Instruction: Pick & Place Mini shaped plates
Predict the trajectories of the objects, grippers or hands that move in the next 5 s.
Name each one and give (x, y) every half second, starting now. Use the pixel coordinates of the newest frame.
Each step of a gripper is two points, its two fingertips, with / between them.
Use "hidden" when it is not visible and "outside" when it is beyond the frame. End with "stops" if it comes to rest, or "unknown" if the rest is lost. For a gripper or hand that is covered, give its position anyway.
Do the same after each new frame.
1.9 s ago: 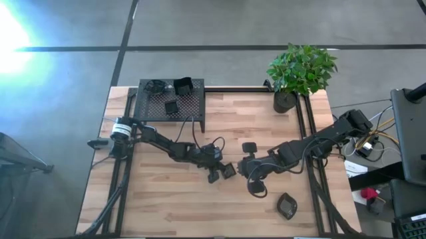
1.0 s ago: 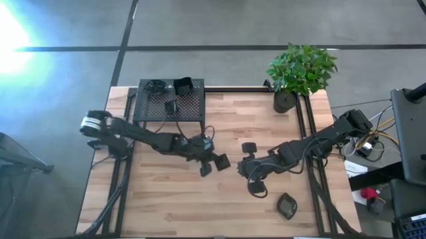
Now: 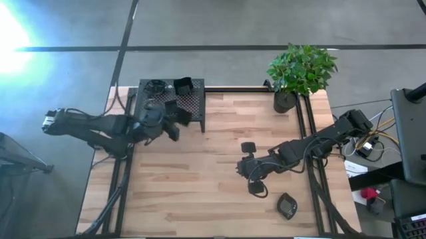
black square mini plate: (183, 118) (166, 104) (164, 104) (168, 105) (170, 106) stops
robot's left gripper: (179, 118)/(179, 118) (161, 106)/(161, 106) (160, 107)/(160, 107) (164, 108)/(164, 108) (167, 109)/(167, 109) (166, 109)/(168, 109) (165, 107)/(167, 107) (164, 103)/(166, 104) (173, 115)/(175, 117) (184, 138)/(185, 141) (191, 149)/(192, 152)
robot's right gripper: (237, 172)/(236, 169) (237, 172)/(236, 169) (237, 172)/(236, 169) (237, 172)/(236, 169) (237, 172)/(236, 170) (237, 172)/(236, 170) (237, 172)/(236, 170) (238, 173)/(238, 170) (258, 178)/(258, 176) (277, 189)/(279, 188) (289, 193)/(292, 191)

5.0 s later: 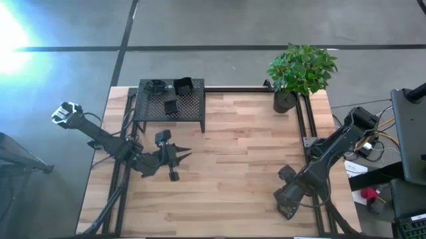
black leaf-shaped mini plate: (287, 206) (287, 206) (287, 206) (286, 207) (273, 200) (255, 189) (228, 167) (220, 160) (217, 158) (214, 156) (214, 156)
robot's left gripper: (191, 149)/(192, 152) (192, 152)/(193, 155) (192, 152)/(193, 155) (192, 152)/(193, 155) (192, 152)/(193, 155) (192, 156)/(193, 159) (194, 156)/(194, 161) (200, 155)/(200, 160) (207, 152)/(208, 157) (209, 150)/(211, 154) (212, 150)/(212, 150)
robot's right gripper: (289, 193)/(292, 191) (287, 198)/(290, 195) (288, 197)/(292, 195) (286, 201)/(289, 199) (281, 198)/(281, 197) (260, 181)/(260, 181) (232, 159)/(232, 159) (220, 149)/(220, 148) stops

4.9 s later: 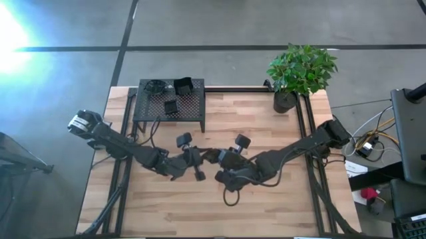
black leaf-shaped mini plate: (214, 156) (213, 156) (210, 155) (189, 131) (168, 107) (156, 88) (153, 84) stops
robot's left gripper: (212, 150)/(213, 151) (213, 149)/(213, 149) (210, 148)/(210, 148) (185, 125)/(185, 125) (164, 99)/(164, 99) (148, 84)/(148, 84) (139, 86)/(139, 86) (146, 87)/(146, 87) (147, 89)/(147, 89) stops
robot's right gripper: (219, 149)/(219, 149) (219, 149)/(219, 148) (218, 154)/(220, 149) (222, 163)/(223, 158) (222, 162)/(223, 158) (222, 162)/(223, 158) (222, 162)/(223, 159) (222, 163)/(223, 159) stops

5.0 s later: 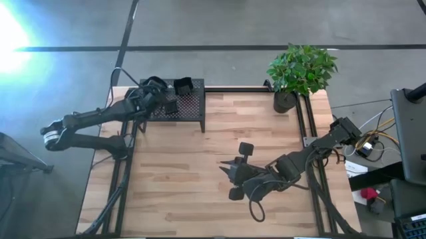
robot's left gripper: (149, 89)/(149, 89) (150, 87)/(151, 86) (149, 87)/(150, 86) (149, 87)/(150, 86) (149, 88)/(150, 86) (146, 89)/(148, 87) (149, 91)/(151, 90) (146, 89)/(148, 87) (146, 88)/(147, 87) (145, 88)/(147, 86) (153, 83)/(155, 83)

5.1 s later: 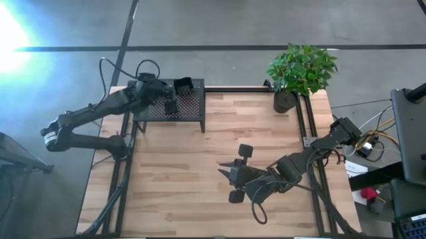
robot's left gripper: (157, 82)/(159, 83) (163, 90)/(165, 91) (161, 90)/(164, 91) (162, 90)/(164, 91) (161, 85)/(164, 86) (162, 88)/(164, 90) (160, 89)/(162, 90) (160, 90)/(162, 91) (161, 90)/(161, 90) (160, 85)/(160, 85) (158, 82)/(158, 82)

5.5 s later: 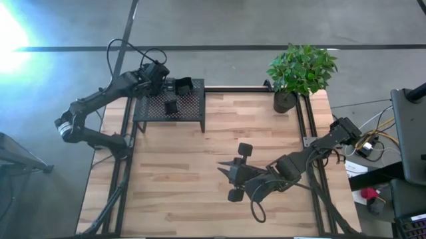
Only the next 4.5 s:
robot's left gripper: (158, 82)/(159, 82) (151, 77)/(153, 77) (139, 82)/(141, 83) (139, 88)/(141, 89) (139, 88)/(141, 89) (146, 81)/(148, 82) (141, 76)/(144, 77) (144, 77)/(146, 79) (149, 82)/(151, 83) (156, 88)/(158, 89)

